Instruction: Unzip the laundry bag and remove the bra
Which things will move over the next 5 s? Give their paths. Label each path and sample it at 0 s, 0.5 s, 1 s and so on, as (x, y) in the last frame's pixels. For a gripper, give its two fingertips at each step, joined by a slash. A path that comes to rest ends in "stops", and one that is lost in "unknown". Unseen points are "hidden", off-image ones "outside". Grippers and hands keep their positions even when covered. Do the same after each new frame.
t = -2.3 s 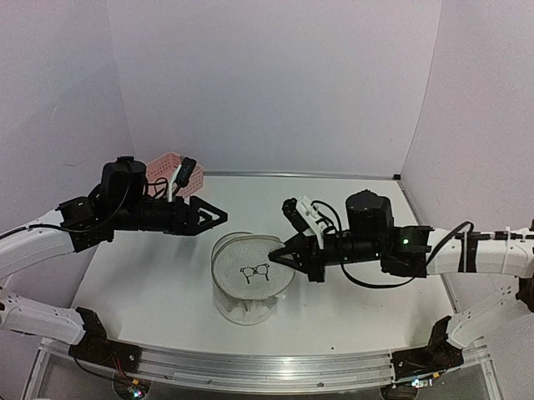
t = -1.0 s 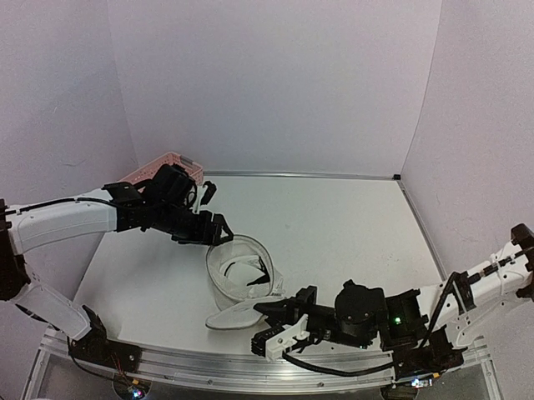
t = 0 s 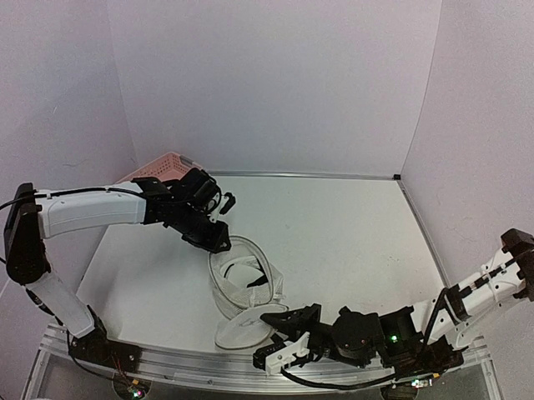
white mesh laundry bag with round lid: (246, 292) (248, 292) (243, 289) (249, 292) (257, 297) (265, 298) (261, 297) (260, 295) (265, 292) (268, 290) (269, 288)
white bra with black straps: (246, 276) (240, 272) (230, 262) (231, 266) (236, 273) (243, 275) (238, 275) (237, 276) (240, 277) (245, 277) (246, 273)
robot's left gripper: (223, 246)/(229, 248) (219, 240)/(219, 241) (206, 233)/(206, 233) (216, 250)/(216, 250) (227, 261)/(227, 261) (227, 261)/(227, 261) (216, 263)/(216, 263) (214, 274)/(214, 274) (221, 280)/(221, 280) (227, 281)/(227, 281) (226, 276)/(226, 276)
robot's right gripper: (263, 325)/(263, 316) (282, 322)/(287, 303) (297, 314)/(313, 287) (256, 281)/(273, 262) (234, 289)/(251, 278) (232, 280)/(252, 274) (220, 274)/(243, 270) (219, 270)/(242, 268) (222, 268)/(245, 267) (227, 266)/(242, 266) (236, 267)/(237, 267)

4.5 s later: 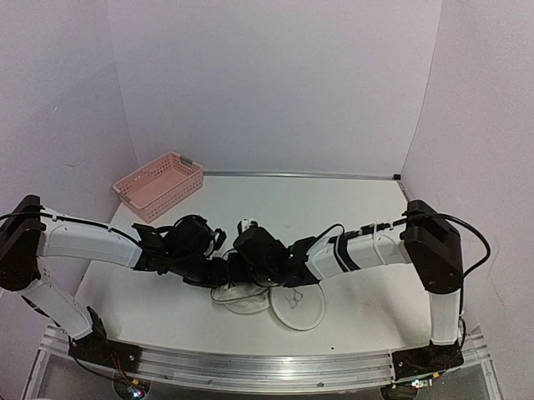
white mesh laundry bag with round lid: (268, 290) (269, 288) (271, 292) (272, 297) (272, 297) (274, 299) (274, 296) stops
white bra with black straps: (245, 277) (246, 273) (248, 273) (249, 274) (251, 270) (254, 257) (270, 244) (278, 242) stops
plain white garment: hidden hidden hidden hidden hidden (250, 292) (251, 285) stops
robot's left gripper: (227, 281)/(227, 281) (226, 276)/(226, 276) (219, 261)/(219, 261) (221, 268)/(221, 268) (224, 269)/(224, 269) (223, 269)/(226, 269) (222, 253)/(239, 253) (198, 192)/(225, 192) (158, 164)/(193, 165) (147, 174)/(178, 178) (146, 186)/(171, 189)
robot's right gripper: (227, 266)/(242, 266) (236, 267)/(237, 267) (250, 264)/(251, 264) (250, 256)/(251, 256) (247, 245)/(248, 245) (251, 230)/(252, 230) (269, 218)/(270, 218) (280, 218)/(280, 218) stops

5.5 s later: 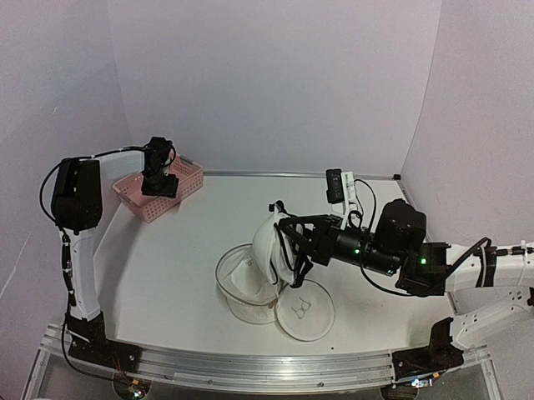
white bra with black straps: (280, 245) (279, 247) (279, 247) (280, 246) (292, 242) (299, 243) (300, 243) (301, 243) (300, 234) (275, 205) (253, 198)
pink plastic basket: (159, 186) (159, 188) (150, 195) (152, 203) (185, 213) (211, 229) (223, 231) (238, 224) stops
robot's left gripper: (156, 194)/(174, 196) (162, 196)/(171, 196) (167, 198)/(170, 199) (173, 204)/(174, 204) (203, 218)/(204, 219) (228, 240)/(229, 241) (234, 250)/(236, 250) (249, 243)/(250, 244) (242, 223)/(256, 233) (199, 177)/(222, 186) (167, 185)/(191, 191)
robot's right gripper: (281, 222)/(282, 222) (280, 224)/(280, 224) (280, 224)/(280, 223) (281, 223)/(281, 223) (296, 218)/(296, 218) (301, 218)/(302, 218) (302, 220)/(302, 220) (301, 220)/(302, 220) (300, 210)/(300, 210) (272, 183)/(273, 183) (247, 171)/(248, 171)

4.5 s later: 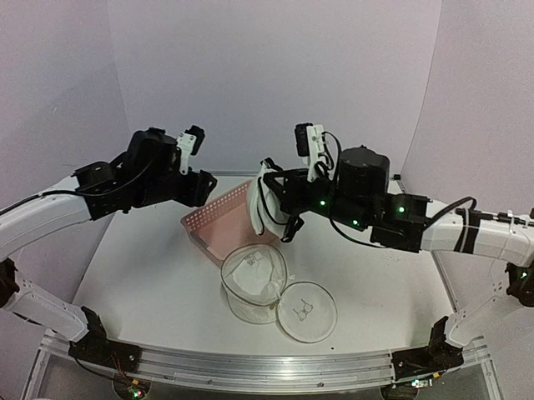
white bra with black straps: (273, 202) (251, 198) (236, 214) (231, 228) stops
robot's left gripper: (191, 175)/(215, 183) (165, 188)/(189, 195) (158, 195)/(180, 201) (164, 202)/(187, 209) (171, 208)/(194, 216) (185, 221)/(207, 229) (215, 244)/(234, 254) (226, 256)/(235, 261) (234, 257)/(234, 257) (240, 263)/(240, 263) (242, 268)/(243, 268)
robot's right gripper: (267, 177)/(268, 177) (243, 173)/(243, 173) (225, 197)/(226, 197) (219, 228)/(226, 227) (219, 212)/(230, 211) (238, 192)/(250, 191) (264, 243)/(276, 240) (255, 259)/(268, 258) (241, 258)/(255, 260) (242, 265)/(258, 269) (242, 263)/(250, 266)

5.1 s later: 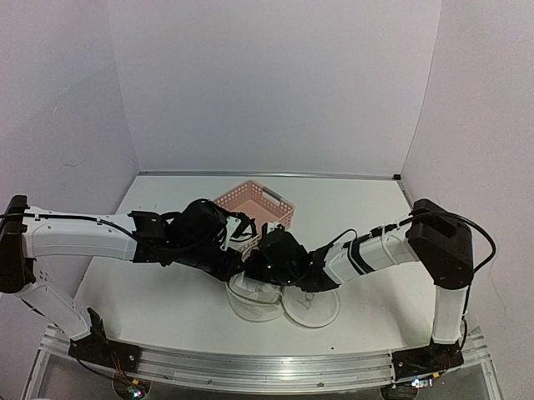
white mesh laundry bag with round lid: (280, 290) (281, 292) (283, 298) (282, 301) (279, 298) (276, 284) (280, 283) (287, 288) (288, 288) (278, 292) (272, 296)
plain white garment: (255, 286) (255, 286) (255, 286) (255, 285) (255, 280) (260, 264) (265, 246) (273, 219) (265, 211) (268, 176) (247, 174)
robot's left gripper: (243, 269)/(243, 269) (237, 268)/(238, 268) (235, 265)/(236, 266) (234, 266)/(234, 266) (233, 267)/(233, 267) (233, 267)/(233, 267) (236, 269)/(236, 269) (238, 269)/(238, 269) (240, 272)/(240, 272) (231, 273)/(231, 273) (226, 280)/(226, 280)
robot's right gripper: (245, 264)/(247, 264) (253, 268)/(254, 268) (254, 270)/(255, 270) (257, 271)/(257, 271) (263, 256)/(263, 256) (277, 230)/(278, 230) (278, 203)/(279, 203) (282, 174)/(283, 174) (285, 161)/(286, 161) (273, 129)/(273, 129) (250, 127)/(250, 128)

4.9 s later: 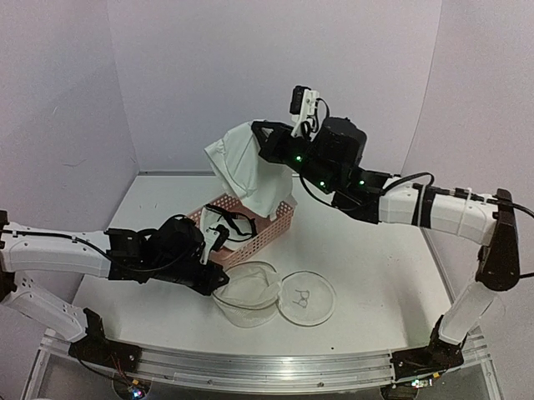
plain white garment: (251, 170) (231, 190) (234, 206) (245, 188) (239, 203) (233, 215) stops
robot's right gripper: (256, 125)/(256, 125) (238, 153)/(239, 153) (237, 175)/(238, 175) (244, 141)/(245, 141) (230, 206)/(230, 206) (226, 206)/(234, 207) (252, 181)/(264, 183) (300, 250)/(314, 251) (306, 278)/(325, 276) (296, 275)/(312, 273) (302, 287)/(311, 288)

